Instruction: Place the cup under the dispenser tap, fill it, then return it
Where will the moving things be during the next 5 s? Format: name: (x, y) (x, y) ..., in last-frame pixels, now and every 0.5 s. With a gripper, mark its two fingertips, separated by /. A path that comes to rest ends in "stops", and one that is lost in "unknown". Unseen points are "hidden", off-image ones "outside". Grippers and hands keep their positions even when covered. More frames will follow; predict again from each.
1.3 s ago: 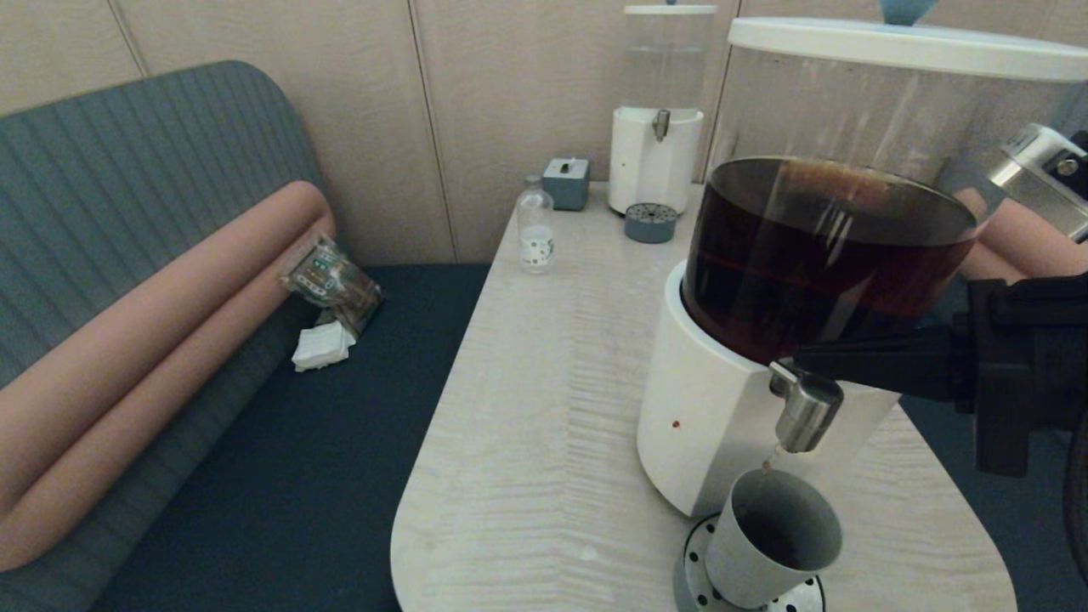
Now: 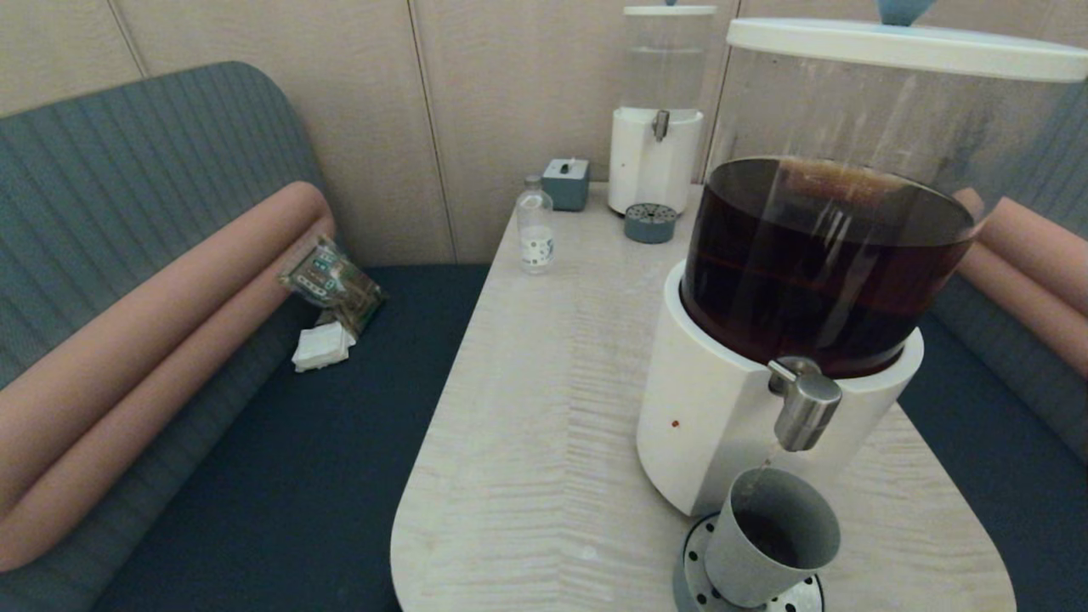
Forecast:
robot's left gripper: outside outside outside outside outside outside outside outside outside outside (253, 95)/(252, 94)

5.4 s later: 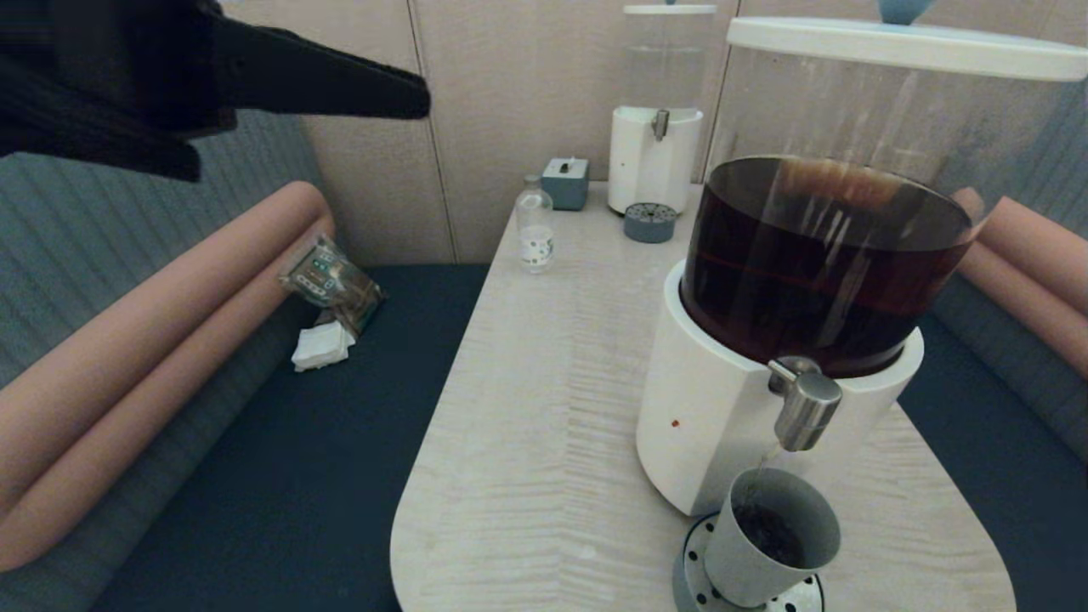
robot's left gripper: (418, 83)/(418, 82) (583, 267)/(583, 269) (711, 342)/(712, 345) (725, 383)/(726, 386) (742, 384)/(743, 386) (774, 390)/(775, 393) (786, 390)/(787, 392) (808, 370)/(809, 372) (819, 370)/(820, 372) (822, 362)/(823, 365) (747, 282)/(749, 285)

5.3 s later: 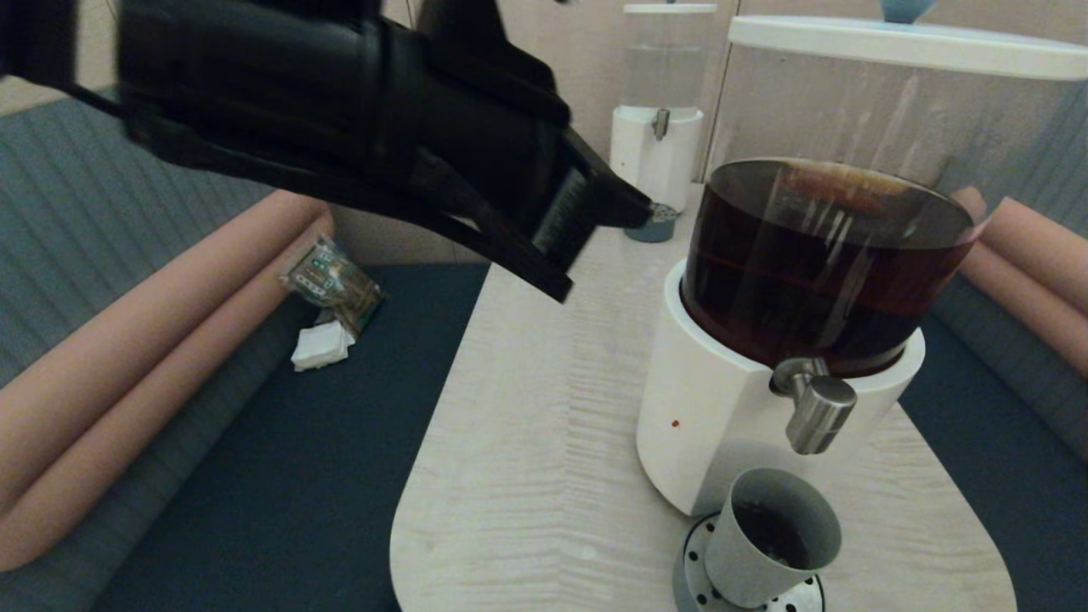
robot's left gripper: (648, 198)/(650, 199) (323, 98)/(323, 98) (326, 324)/(326, 326) (421, 374)/(421, 376) (452, 404)/(459, 457) (492, 415)/(498, 512) (562, 445)/(566, 572) (634, 485)/outside (659, 494)/outside (680, 483)/(697, 608) (693, 484)/(714, 606)

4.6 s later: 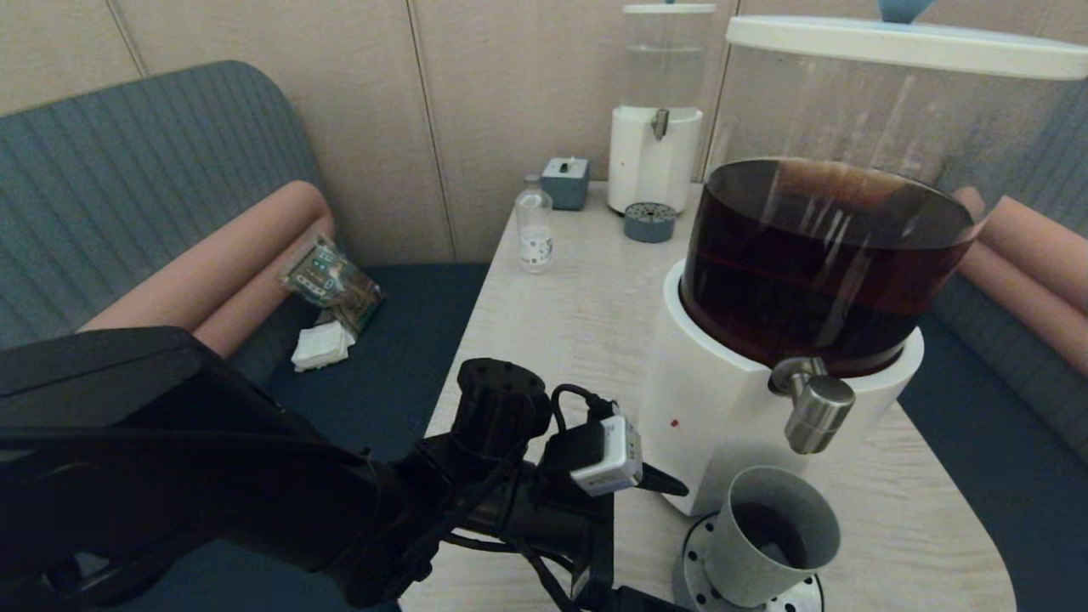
grey cup: (772, 537) (772, 537) (772, 537) (772, 537) (774, 540) (776, 543) (782, 548) (790, 553) (798, 559) (748, 534) (689, 506)
robot's left gripper: (684, 483)/(702, 607) (694, 481)/(717, 602) (713, 481)/(739, 604) (731, 492)/outside (743, 507)/outside (761, 509)/outside (773, 517)/outside (782, 516)/outside (792, 534)/outside (783, 526)/(814, 610) (706, 497)/(736, 575)

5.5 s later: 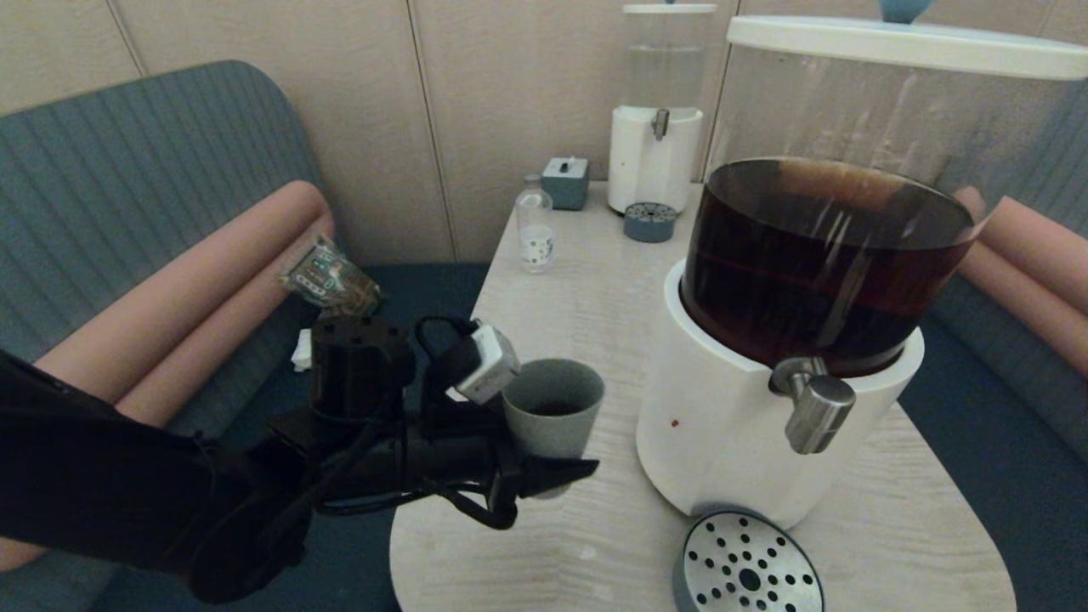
grey cup: (552, 423) (499, 352) (488, 352) (492, 366) (496, 372) (496, 374) (498, 380) (499, 386) stops
robot's left gripper: (568, 402)/(594, 453) (508, 324)/(538, 353) (502, 341)/(528, 365) (504, 352)/(530, 374) (507, 357)/(532, 379) (507, 361)/(534, 384) (503, 360)/(538, 391) (492, 367)/(532, 403) (470, 386)/(514, 428) (444, 399)/(493, 445) (414, 385)/(471, 432)

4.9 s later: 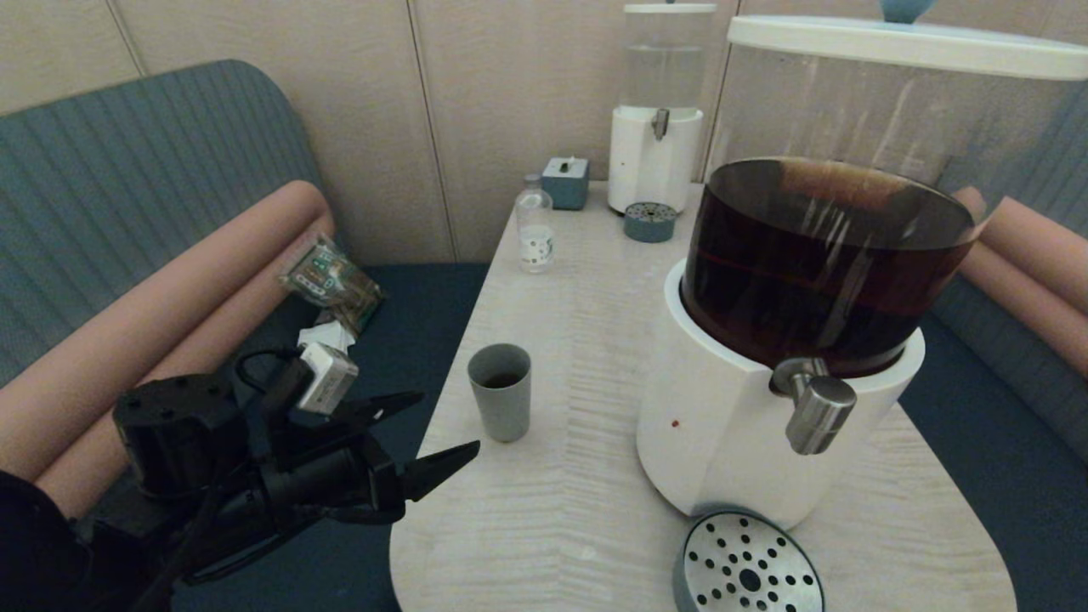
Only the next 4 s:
robot's left gripper: (420, 390)/(475, 438) (353, 330)/(426, 369) (244, 295)/(272, 311) outside outside outside outside stops

